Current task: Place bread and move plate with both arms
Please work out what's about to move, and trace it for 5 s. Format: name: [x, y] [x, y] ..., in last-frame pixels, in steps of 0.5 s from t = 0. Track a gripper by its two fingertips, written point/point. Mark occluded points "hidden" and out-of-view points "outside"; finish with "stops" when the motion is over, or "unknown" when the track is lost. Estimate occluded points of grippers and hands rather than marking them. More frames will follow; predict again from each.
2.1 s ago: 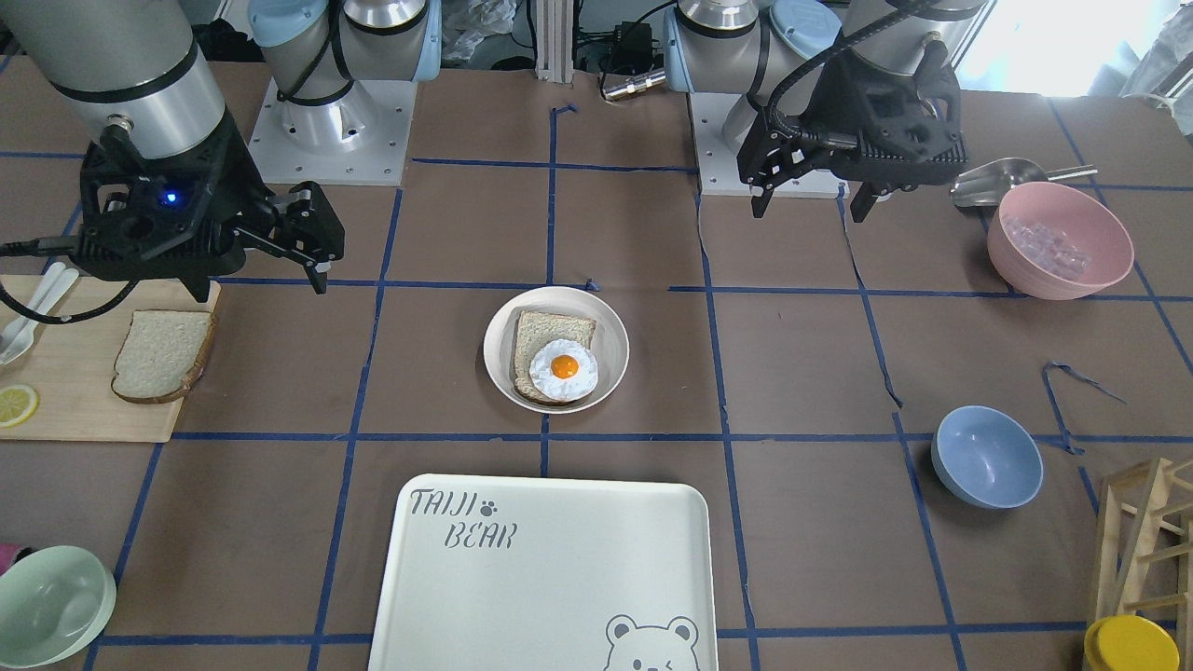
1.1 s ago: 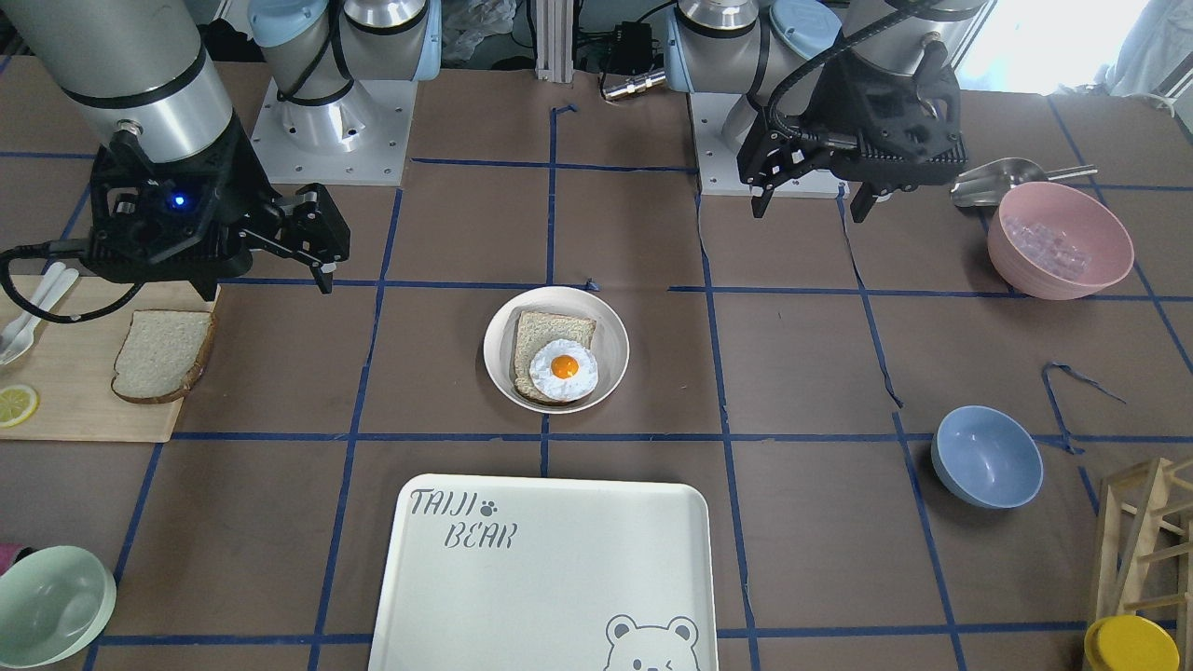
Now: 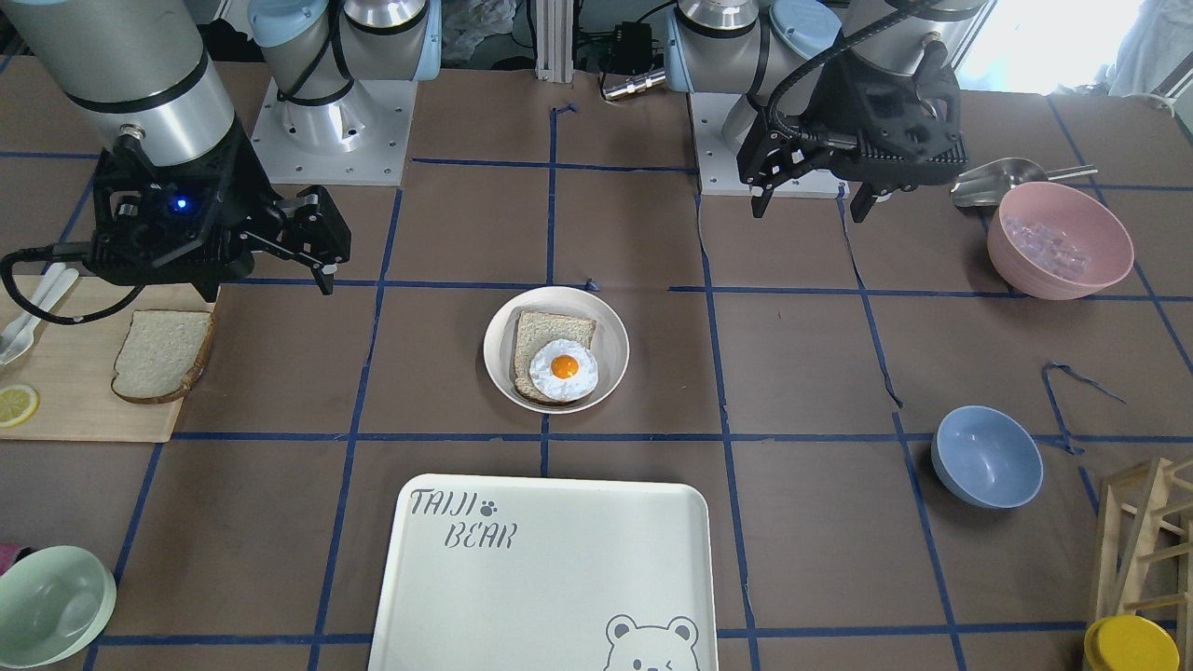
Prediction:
plain bread slice: [162, 354] [162, 354] [162, 354] [162, 354] [162, 354] [157, 358] [152, 362] [146, 366] [148, 380] [200, 390] [319, 390]
robot's right gripper: [326, 288]/[221, 294] [327, 289]/[222, 295] [290, 298]/[197, 296] [238, 297]/[157, 283] [244, 324]/[174, 308] [225, 333]/[155, 315] [214, 337]/[163, 324] [198, 334]/[182, 330] [193, 335]/[185, 333] [202, 349]/[194, 348] [345, 337]/[340, 336]

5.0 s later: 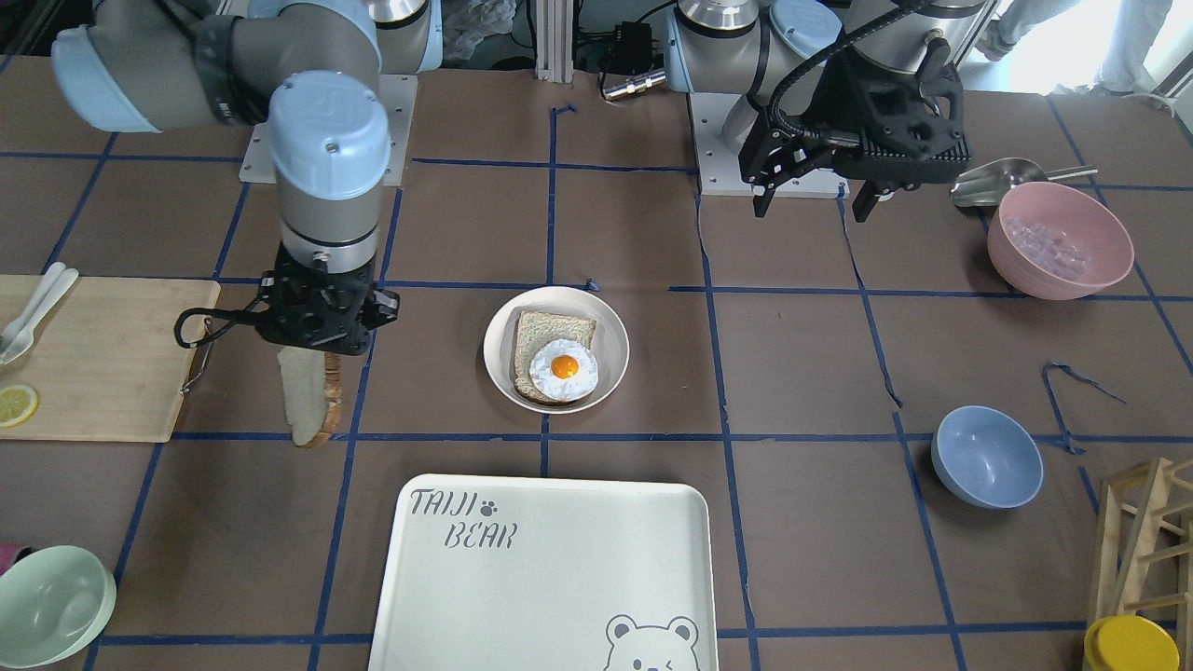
plain bread slice: [311, 391] [465, 359] [498, 353] [518, 350] [533, 350] [541, 354] [549, 358] stops
robot's left gripper: [850, 215]/[761, 212] [849, 216]/[760, 213] [848, 218]/[759, 214] [848, 218]/[759, 215] [847, 219]/[758, 215] [846, 221]/[757, 217] [824, 241]/[739, 236] [753, 309]/[684, 305] [693, 321]/[637, 323] [662, 326]/[616, 328] [643, 329]/[613, 331]
robot's right gripper: [335, 338]/[329, 338] [495, 314]/[490, 313] [554, 308]/[549, 306] [563, 312]/[559, 310] [562, 311]/[558, 309] [576, 312]/[549, 300] [592, 329]/[527, 302] [497, 333]/[417, 320] [393, 282]/[296, 294] [336, 223]/[229, 243] [296, 229]/[187, 248]

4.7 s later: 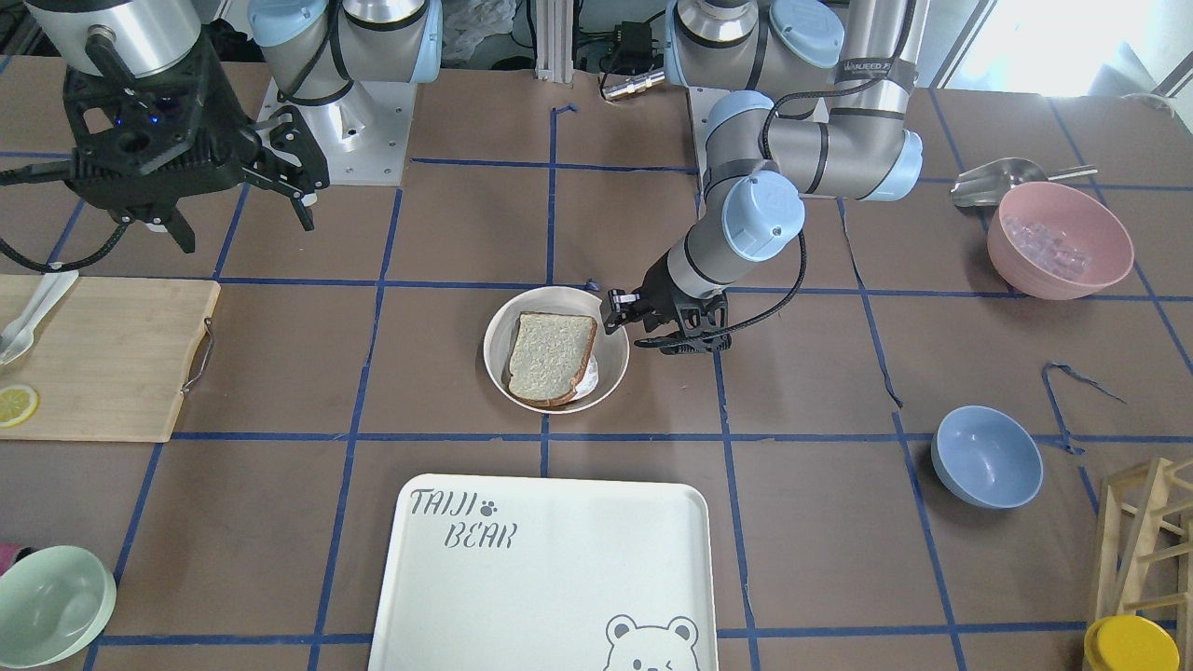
plain bread slice: [550, 358] [550, 358] [554, 384] [559, 413] [563, 446] [564, 507] [566, 567] [567, 606] stops
white round plate: [555, 349] [555, 349] [561, 374] [567, 403] [572, 436] [574, 495] [575, 554] [576, 591] stops
bread slice with fried egg: [554, 356] [554, 356] [559, 383] [565, 412] [571, 446] [572, 505] [573, 564] [574, 602] stops
robot's left gripper: [652, 327]/[612, 329] [635, 331]/[618, 332] [628, 337]/[626, 337] [633, 346]/[632, 346] [649, 409]/[647, 409] [658, 514]/[656, 515] [654, 558]/[652, 559] [655, 546]/[652, 548] [694, 502]/[647, 517] [713, 384]/[639, 395] [748, 267]/[666, 267]
robot's right gripper: [311, 225]/[203, 245] [296, 229]/[188, 248] [303, 217]/[192, 228] [335, 221]/[226, 226] stops

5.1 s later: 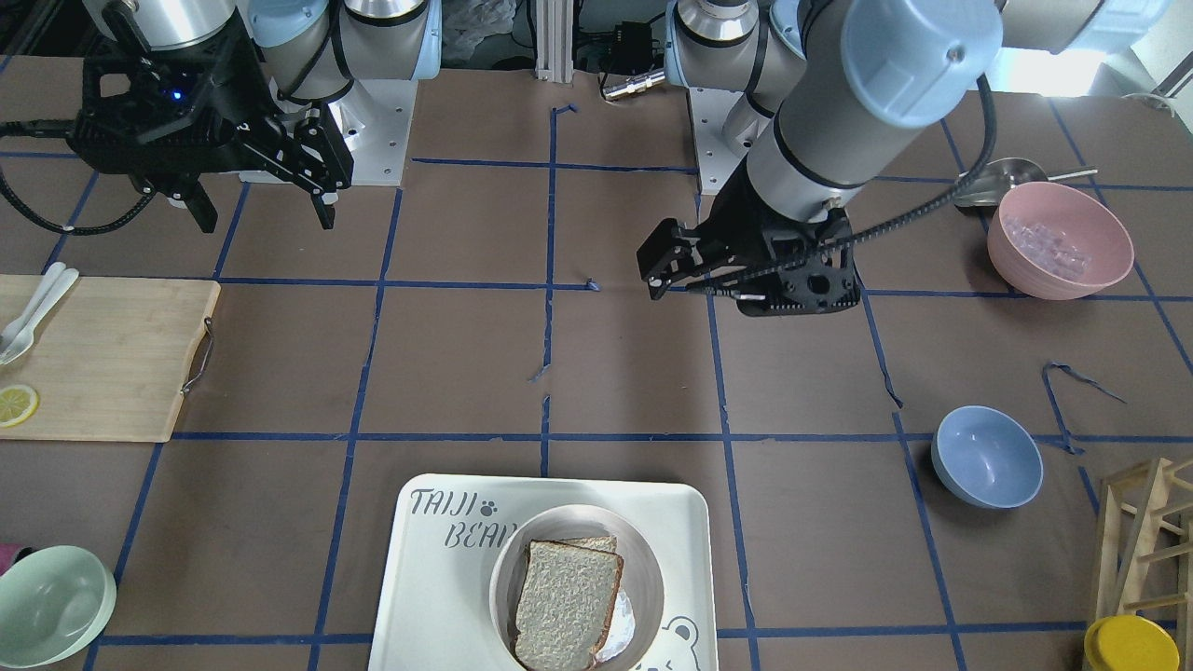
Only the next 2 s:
robot's left gripper: [760, 249]/[677, 248] [814, 239]/[727, 234] [834, 247]/[747, 244] stops

